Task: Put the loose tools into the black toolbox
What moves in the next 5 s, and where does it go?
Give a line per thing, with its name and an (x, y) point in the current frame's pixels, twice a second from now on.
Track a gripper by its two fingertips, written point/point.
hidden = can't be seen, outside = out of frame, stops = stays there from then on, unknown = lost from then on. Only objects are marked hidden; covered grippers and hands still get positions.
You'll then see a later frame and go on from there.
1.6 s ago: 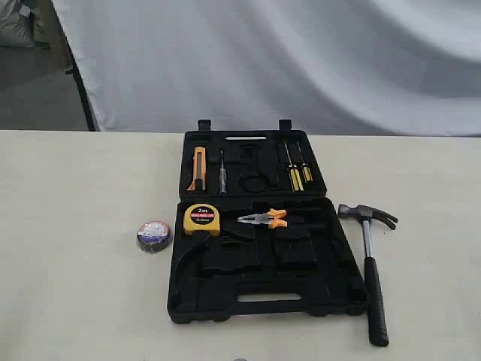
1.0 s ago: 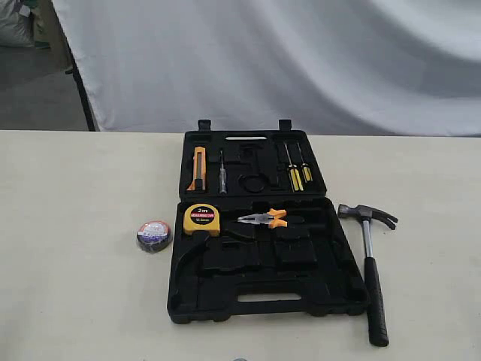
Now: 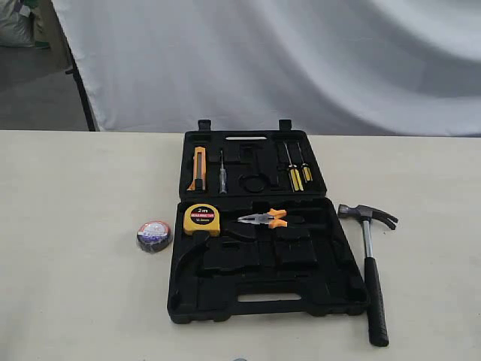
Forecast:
robot's right gripper: outside outside outside outside outside outside (364, 300)/(364, 300) (198, 196)/(238, 189) (144, 211)/(180, 191) (132, 251)/(162, 223) (132, 242)/(158, 220)

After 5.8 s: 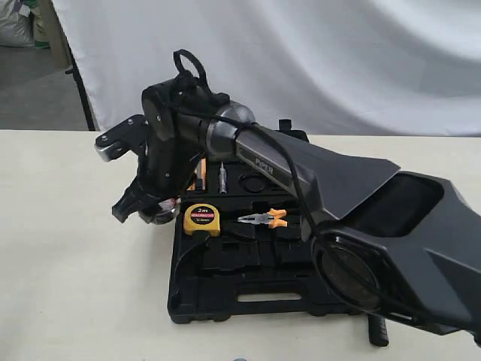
roll of electrical tape: (160, 209) (207, 195) (268, 182) (265, 182) (263, 181) (260, 180) stops
robot's right gripper: (144, 218)/(171, 196) (192, 204)/(218, 186) (252, 186)/(278, 173) (249, 166)/(276, 158) (245, 180)/(271, 174) (242, 178)/(269, 174) (241, 178)/(268, 174) (235, 166)/(274, 162) (253, 149)/(260, 148) (258, 183)/(258, 183) (255, 164)/(255, 164)

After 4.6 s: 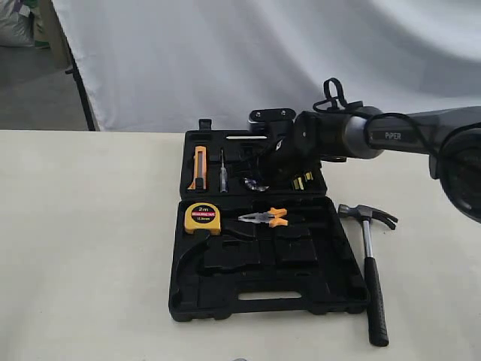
black-handled claw hammer: (371, 269) (371, 269) (371, 269) (371, 269) (371, 269) (371, 269) (371, 269) (371, 269) (371, 269) (371, 269) (404, 260)
robot's right gripper: (258, 180)/(258, 180) (255, 170)/(255, 170) (255, 174)/(255, 174) (258, 159)/(258, 159) (267, 150)/(267, 150) (311, 125)/(311, 125) (381, 155)/(381, 155) (383, 173)/(383, 173) (357, 196)/(382, 195) (355, 232)/(383, 231) (371, 236)/(381, 234)

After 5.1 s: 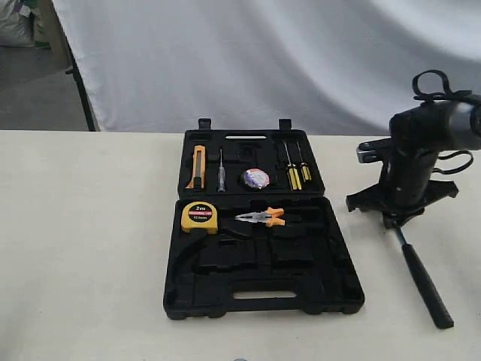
black-handled claw hammer: (413, 258) (431, 250) (363, 231) (268, 226) (261, 243) (255, 256) stops
robot's right gripper: (387, 229)/(397, 227) (410, 204)/(421, 203) (328, 192)/(338, 188) (223, 209)/(228, 198) (220, 237)/(222, 226) (210, 256)/(212, 243) (217, 261)/(217, 248) (215, 260)/(216, 248) (212, 257)/(213, 244) (214, 257)/(215, 245) (213, 277)/(217, 227)

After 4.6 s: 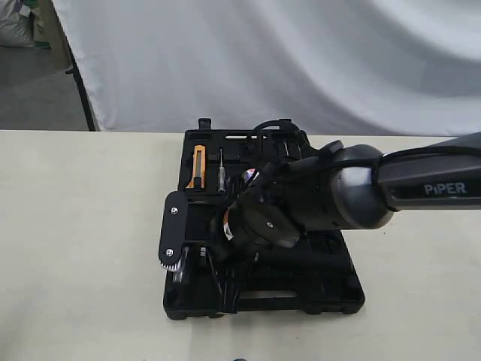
black-handled claw hammer: (256, 257) (256, 259) (256, 261) (256, 263) (256, 264) (256, 264) (256, 265) (256, 265) (256, 268) stops
robot's right gripper: (215, 258)/(216, 245) (212, 275)/(216, 226) (208, 244)/(208, 244) (213, 262)/(213, 262) (222, 252)/(222, 252) (223, 249)/(223, 249) (219, 263)/(219, 263) (222, 256)/(222, 256) (225, 252)/(225, 252) (241, 231)/(241, 231) (219, 200)/(219, 200)

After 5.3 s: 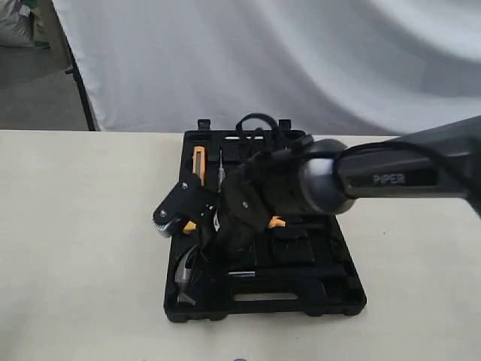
black-handled wrench: (240, 359) (240, 359) (240, 359) (240, 359) (240, 359) (240, 359) hidden hidden hidden hidden (325, 337)
robot's right gripper: (212, 259)/(212, 259) (220, 224)/(220, 224) (250, 277)/(250, 277) (248, 305)/(248, 305) (247, 306)/(247, 306) (228, 338)/(261, 311) outside/(256, 352) outside/(260, 359) outside outside (257, 342)/(277, 310)

